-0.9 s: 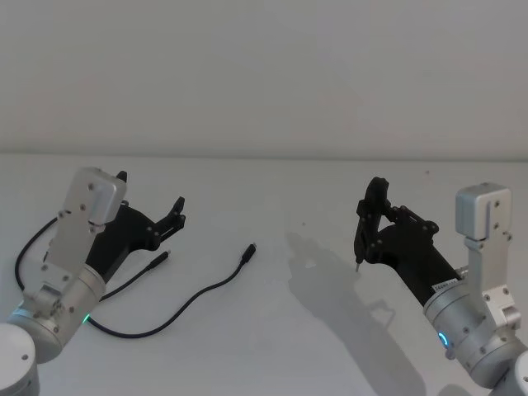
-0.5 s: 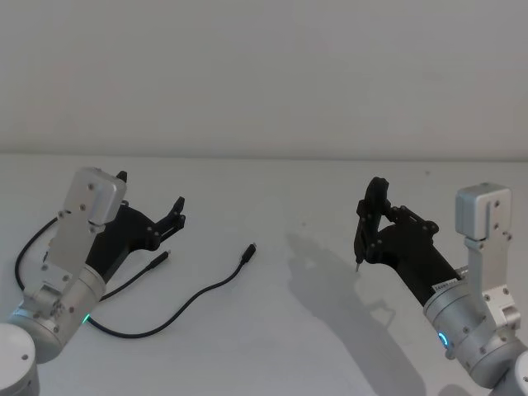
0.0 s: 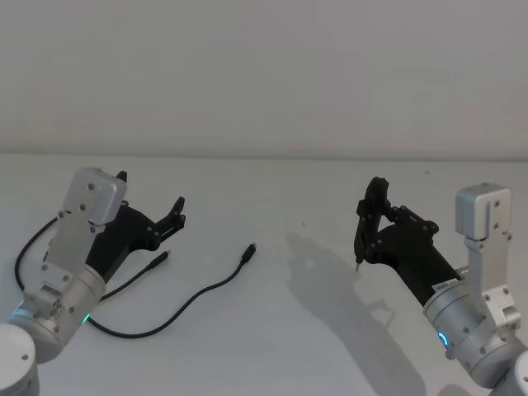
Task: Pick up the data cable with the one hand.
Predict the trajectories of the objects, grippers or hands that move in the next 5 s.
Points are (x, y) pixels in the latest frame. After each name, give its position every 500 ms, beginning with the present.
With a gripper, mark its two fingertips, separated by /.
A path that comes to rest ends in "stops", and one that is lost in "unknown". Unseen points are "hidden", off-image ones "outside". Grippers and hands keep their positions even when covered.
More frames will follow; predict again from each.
black test pen: (370, 219) (370, 219) (370, 219) (370, 219) (370, 219) (370, 218) (369, 215) (367, 215) (357, 213) (351, 212) (342, 212)
left gripper: (123, 172)/(182, 198) (123, 172)/(182, 198) (123, 172)/(182, 198) (143, 179)/(198, 206) (175, 205)/(225, 236) (184, 230)/(230, 264) (188, 245)/(230, 283) (193, 257)/(232, 297) (193, 256)/(231, 295) (193, 262)/(229, 301) (198, 272)/(224, 299)
right gripper: (363, 203)/(382, 200) (363, 203)/(382, 200) (363, 203)/(382, 200) (363, 203)/(382, 200) (363, 203)/(382, 200) (363, 202)/(382, 200) (362, 199)/(381, 196) (360, 200)/(379, 197) (349, 198)/(369, 196) (343, 197)/(363, 195) (334, 197)/(354, 195)

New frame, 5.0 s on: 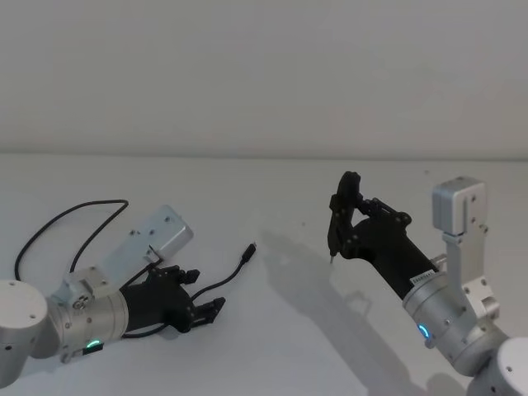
black test pen: (342, 212) (320, 207) (307, 205) (293, 203) (280, 201) (265, 200) (254, 200) (252, 200) (253, 195) stops
left gripper: (198, 272)/(224, 299) (205, 282)/(214, 291) (205, 282)/(212, 291) (205, 283)/(211, 290) (205, 283)/(210, 290) stops
right gripper: (334, 197)/(354, 195) (312, 192)/(332, 190) (299, 191)/(318, 188) (286, 189)/(304, 187) (272, 188)/(290, 185) (256, 187)/(275, 185) (245, 186)/(263, 184) (242, 186)/(260, 184) (243, 181)/(262, 178) stops

